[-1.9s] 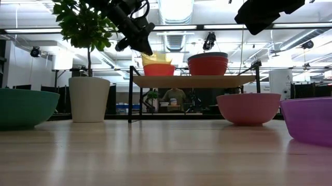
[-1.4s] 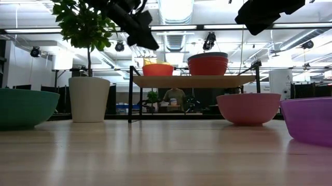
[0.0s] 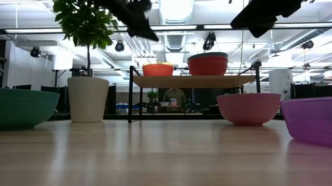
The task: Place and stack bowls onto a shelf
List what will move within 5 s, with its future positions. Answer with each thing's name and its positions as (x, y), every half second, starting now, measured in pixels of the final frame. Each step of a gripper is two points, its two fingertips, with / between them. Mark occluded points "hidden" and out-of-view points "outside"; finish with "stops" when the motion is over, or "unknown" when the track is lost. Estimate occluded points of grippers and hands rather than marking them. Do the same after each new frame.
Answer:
pink bowl: (248, 108) (248, 108) (248, 108) (247, 108) (245, 108) (243, 107) (217, 78) (202, 39) (199, 30) (203, 40) (207, 51)
robot's left gripper: (158, 39)/(158, 39) (139, 16)/(139, 16) (123, 20)/(123, 20) (119, 20)/(119, 20) stops
robot's right gripper: (232, 24)/(232, 24) (222, 57)/(222, 57) (222, 74)/(222, 74) (232, 79)/(232, 80) (226, 101)/(232, 100) (228, 103)/(228, 103) (197, 51)/(197, 51) (185, 14)/(185, 14) (202, 37)/(202, 37) (202, 44)/(202, 44) (193, 34)/(194, 35)

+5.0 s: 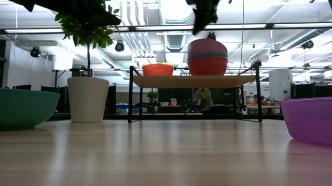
pink bowl: (207, 51) (207, 51) (208, 57) stops
translucent purple bowl: (320, 121) (320, 121) (320, 121) (320, 121) (320, 121) (320, 121) (320, 121) (320, 121) (280, 107) (225, 82) (184, 61)
robot's left gripper: (119, 21)/(119, 21) (119, 21)/(119, 21) (119, 21)/(119, 21) (119, 21)/(119, 21) (121, 19)/(121, 19) (126, 21)/(126, 21) (129, 21)/(129, 21) (131, 18)/(131, 18) (132, 15)/(132, 15) (138, 19)/(137, 13) (149, 39)/(151, 30)
robot's right gripper: (193, 34)/(194, 35) (183, 34)/(183, 34) (188, 46)/(188, 46) (193, 18)/(193, 18) (207, 14)/(207, 14) (232, 26)/(232, 26) (283, 67)/(281, 68) (312, 106)/(302, 110) (287, 106)/(287, 106) (211, 55)/(211, 55) (185, 43)/(185, 43)

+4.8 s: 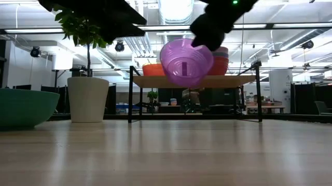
translucent purple bowl: (186, 63) (180, 60) (174, 57) (160, 65) (141, 79) (153, 45) (157, 45) (158, 57) (157, 63) (157, 65) (157, 66)
robot's left gripper: (143, 32)/(144, 22) (152, 47)/(155, 40) (154, 45)/(155, 45) (153, 48)/(153, 48) (134, 74)/(134, 74) (141, 46)/(141, 46) (145, 42)/(145, 42) (147, 53)/(147, 53) (149, 54)/(149, 53) (151, 50)/(154, 49) (152, 55)/(152, 55)
robot's right gripper: (194, 46)/(194, 46) (181, 40)/(181, 40) (176, 39)/(177, 39) (173, 43)/(178, 40) (182, 54)/(188, 50) (223, 56)/(226, 53) (229, 50)/(230, 49) (235, 45)/(235, 46) stops

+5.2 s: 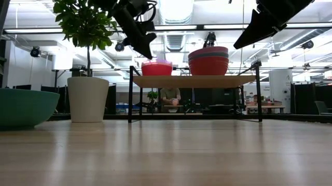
teal green bowl: (17, 108) (17, 108) (17, 108) (17, 108) (17, 108) (21, 108) (52, 88) (113, 47) (171, 23) (190, 26) (197, 33)
robot's left gripper: (151, 58)/(151, 58) (157, 50)/(157, 50) (123, 37)/(123, 37) (39, 62)/(39, 62) (33, 83)/(36, 83) (32, 105)/(34, 107) (43, 92)/(43, 92) (126, 21)/(126, 21) (174, 14)/(174, 14) (190, 23)/(190, 23) (202, 29)/(202, 29)
robot's right gripper: (235, 47)/(235, 47) (235, 48)/(236, 48) (227, 38)/(227, 40) (225, 41)/(225, 42) (215, 28)/(215, 28) (216, 29)/(215, 29) (225, 27)/(224, 29) (234, 10)/(230, 13) (255, 1)/(250, 6) outside/(255, 2) outside/(255, 3)

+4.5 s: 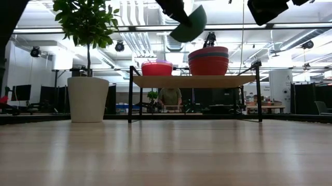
teal green bowl: (190, 26) (197, 33) (204, 40) (207, 45) (206, 45) (206, 45) (205, 54) stops
robot's left gripper: (190, 23)/(190, 23) (202, 29)/(202, 29) (204, 40)/(205, 40) (205, 35)/(206, 36) (180, 8)/(181, 5) outside outside (115, 16)/(111, 10) (110, 32)/(108, 29) (108, 30)/(106, 26) (108, 27)/(105, 24)
robot's right gripper: outside/(255, 2) outside/(255, 3) outside/(255, 4) outside/(255, 4) (221, 3)/(220, 4) (210, 19)/(210, 19) (212, 34)/(212, 34) (206, 9)/(206, 9) (257, 30)/(257, 30) (331, 72)/outside outside

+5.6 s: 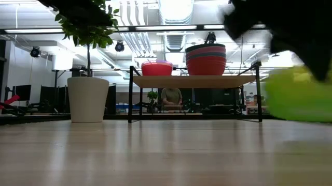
translucent lime bowl: (309, 94) (163, 20) (155, 25) (158, 40) (157, 57) (157, 65) stops
robot's left gripper: (111, 22)/(109, 18) (99, 24)/(97, 20) (93, 22)/(90, 17) (93, 23)/(91, 18) (93, 23)/(91, 18) (93, 24)/(90, 19) (82, 31)/(78, 27) (76, 27)/(71, 22) (81, 28)/(79, 25) (87, 47)/(87, 47) (80, 37)/(80, 37)
robot's right gripper: outside (161, 8)/(161, 8) (155, 24)/(155, 24) (162, 46)/(162, 46) (163, 49)/(163, 48) (156, 40)/(156, 41) (162, 29)/(161, 30) (215, 19)/(213, 21) (256, 26)/(252, 28) (271, 30)/(267, 32) (270, 45)/(266, 46)

